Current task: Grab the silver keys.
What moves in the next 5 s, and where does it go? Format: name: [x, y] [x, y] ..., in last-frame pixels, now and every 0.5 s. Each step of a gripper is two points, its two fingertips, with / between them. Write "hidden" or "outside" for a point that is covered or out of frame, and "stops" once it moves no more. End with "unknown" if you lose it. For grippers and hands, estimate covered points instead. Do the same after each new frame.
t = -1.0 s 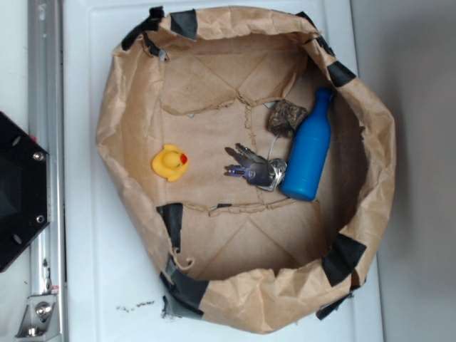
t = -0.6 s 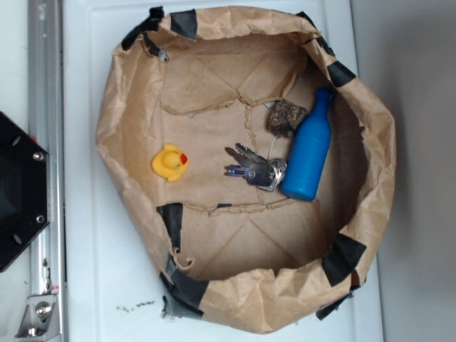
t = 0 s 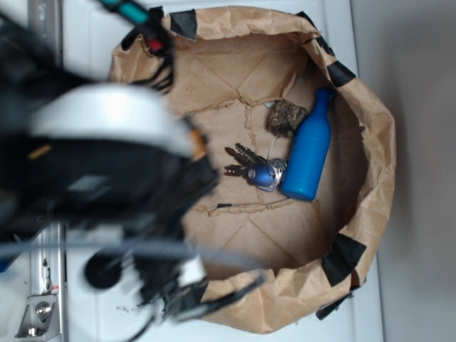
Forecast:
blue plastic bottle: [309, 150] [309, 150] [309, 150] [309, 150] [309, 150] [309, 150] [309, 150] [309, 150] [314, 151] [324, 153] [327, 154]
robot's right gripper: [146, 152]/[174, 241] [211, 118]/[249, 184] [227, 102]/[267, 162] [228, 95]/[271, 151] [229, 94]/[271, 150] [227, 116]/[271, 162] [237, 115]/[286, 153] [240, 113]/[289, 146] [236, 115]/[284, 148] [231, 132]/[277, 163] [252, 141]/[276, 155]

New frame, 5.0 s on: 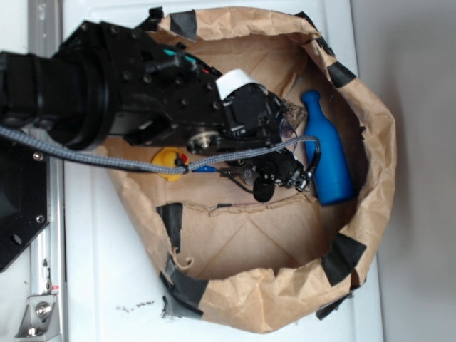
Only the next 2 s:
bunch of silver keys: [261, 168] [261, 168] [259, 164] [277, 182] [296, 199]
robot's right gripper: [252, 141]/[276, 155] [258, 143]/[272, 151] [250, 141]/[264, 149] [239, 130]/[254, 143] [254, 139]/[269, 152]

